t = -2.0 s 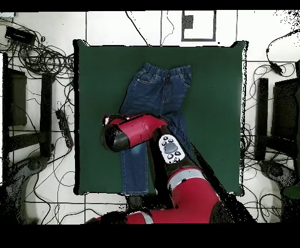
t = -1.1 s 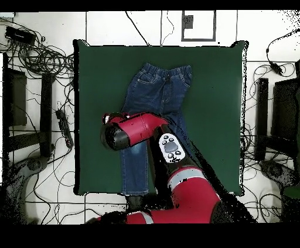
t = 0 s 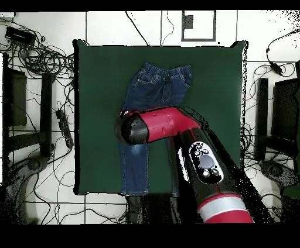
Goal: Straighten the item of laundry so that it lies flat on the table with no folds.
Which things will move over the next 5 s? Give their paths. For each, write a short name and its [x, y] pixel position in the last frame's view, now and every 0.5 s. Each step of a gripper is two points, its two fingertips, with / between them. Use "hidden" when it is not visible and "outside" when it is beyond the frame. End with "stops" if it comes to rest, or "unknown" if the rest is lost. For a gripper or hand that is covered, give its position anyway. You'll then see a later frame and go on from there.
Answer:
gripper: [140, 114]/[140, 114] [166, 127]/[166, 127] [190, 155]/[190, 155] [196, 161]/[196, 161] [197, 175]/[197, 175] [193, 192]/[193, 192] [198, 200]/[198, 200] [197, 195]/[197, 195] [191, 184]/[191, 184] [187, 173]/[187, 173] [187, 162]/[187, 162]

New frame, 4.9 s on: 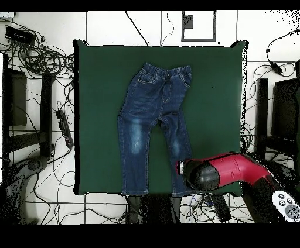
gripper: [187, 164]/[187, 164] [186, 160]/[186, 160] [180, 173]/[189, 173] [178, 179]/[186, 179] [177, 180]/[185, 179] [182, 182]/[191, 182] [183, 182]/[191, 182] [183, 182]/[192, 182] [188, 182]/[188, 182] stops

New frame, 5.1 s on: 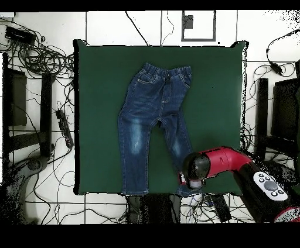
blue denim jeans: [157, 124] [157, 124] [157, 124] [158, 126] [157, 127] [157, 128] [157, 130] [158, 133] stops
gripper: [190, 182]/[190, 182] [195, 180]/[195, 180] [198, 182]/[198, 182] [197, 186]/[197, 186] [192, 191]/[192, 191] [190, 194]/[190, 194] [191, 198]/[191, 198] [194, 206]/[194, 206] [196, 209]/[196, 209] [193, 204]/[202, 205] [192, 202]/[201, 203]

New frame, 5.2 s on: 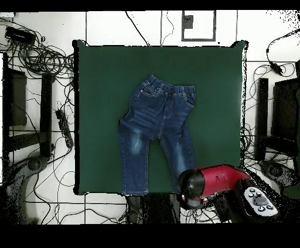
gripper: [191, 199]/[200, 199] [195, 173]/[204, 175] [197, 149]/[206, 151] [188, 139]/[197, 140] [185, 134]/[193, 133] [180, 123]/[189, 121] [179, 114]/[189, 111] [190, 110]/[199, 109] [200, 110]/[210, 109] [196, 106]/[205, 104] [191, 101]/[200, 98]

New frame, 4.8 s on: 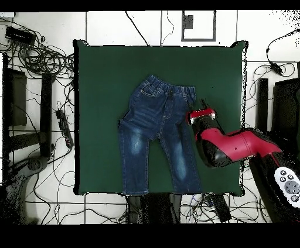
blue denim jeans: [158, 135] [158, 135] [158, 135] [158, 135] [158, 136] [159, 136] [160, 134] [162, 130] stops
gripper: [192, 102]/[201, 100] [186, 102]/[195, 99] [174, 107]/[183, 104] [172, 111]/[179, 108] [177, 111]/[177, 111] [179, 112]/[179, 112] [181, 106]/[181, 106] [183, 98]/[183, 98] [181, 96]/[181, 96] stops

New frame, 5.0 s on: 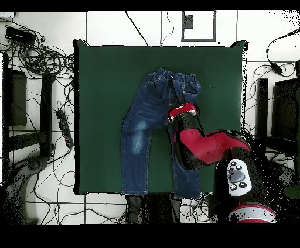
gripper: [179, 95]/[180, 95] [176, 94]/[186, 90] [176, 93]/[186, 90] [179, 99]/[188, 94] [177, 100]/[186, 96] [172, 102]/[181, 98] [166, 105]/[175, 102] [158, 113]/[166, 109] [156, 117]/[164, 114] stops

